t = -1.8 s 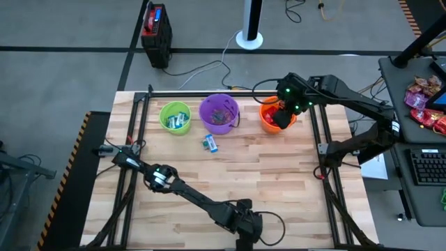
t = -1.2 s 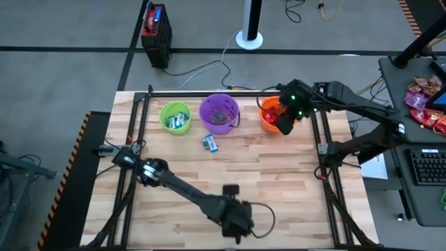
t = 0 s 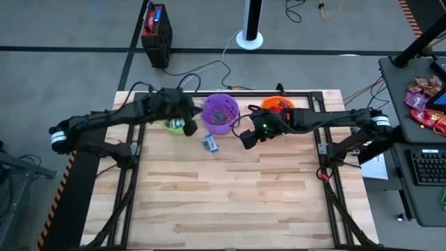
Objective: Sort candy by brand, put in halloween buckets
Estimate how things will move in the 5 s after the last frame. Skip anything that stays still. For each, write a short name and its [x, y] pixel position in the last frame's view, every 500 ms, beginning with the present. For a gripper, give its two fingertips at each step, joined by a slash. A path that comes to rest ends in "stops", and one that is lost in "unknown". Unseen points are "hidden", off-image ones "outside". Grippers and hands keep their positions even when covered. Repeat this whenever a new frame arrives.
blue and white candy bar: [211, 143] [211, 143] [211, 143] [211, 143] hidden [209, 149] [203, 145] [197, 136] [194, 126] [187, 122] [179, 119]
robot's left gripper: [201, 111]/[201, 111] [206, 109]/[207, 113] [190, 116]/[191, 122] [178, 127]/[177, 132] [179, 126]/[179, 132] [178, 138]/[177, 143] [193, 136]/[189, 147] [203, 135]/[199, 143] [205, 135]/[205, 136] [173, 108]/[173, 109] [172, 108]/[176, 114]
robot's right gripper: [241, 139]/[248, 136] [241, 139]/[248, 137] [223, 158]/[229, 154] [209, 151]/[216, 147] [214, 152]/[216, 151] [215, 159]/[215, 159] [208, 154]/[208, 154] [205, 151]/[205, 151] [210, 146]/[213, 141] [215, 144]/[221, 137] [212, 147]/[219, 142]

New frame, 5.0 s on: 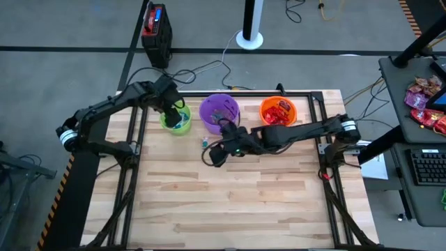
small teal wrapped candy: [205, 143] hidden hidden hidden hidden hidden hidden hidden hidden hidden [218, 116]
robot's left gripper: [172, 108]/[176, 114] [167, 104]/[172, 109] [153, 100]/[157, 105] [154, 100]/[159, 105] [159, 100]/[164, 105] [162, 100]/[166, 105] [161, 101]/[165, 106] [162, 101]/[166, 106] [170, 97]/[175, 103] [150, 91]/[155, 94] [161, 87]/[163, 93]
robot's right gripper: [212, 147]/[219, 142] [201, 147]/[208, 142] [199, 152]/[206, 149] [202, 147]/[209, 144] [204, 148]/[209, 145] [209, 154]/[209, 154] [213, 139]/[213, 139] [219, 112]/[219, 111] [220, 104]/[224, 99] [236, 65]/[237, 61] [240, 65]/[240, 63]

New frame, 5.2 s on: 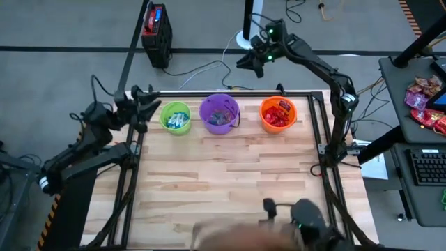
robot's left gripper: [162, 93]/[163, 101] [158, 118]/[156, 127] [164, 125]/[162, 134] [167, 125]/[165, 134] [167, 125]/[165, 134] [167, 125]/[165, 134] [167, 125]/[166, 134] [174, 140]/[173, 150] [177, 139]/[177, 148] stops
robot's right gripper: [236, 67]/[236, 65] [221, 102]/[220, 99] [222, 146]/[222, 142] [248, 179]/[245, 176] [285, 171]/[283, 167] [281, 153]/[280, 148] stops

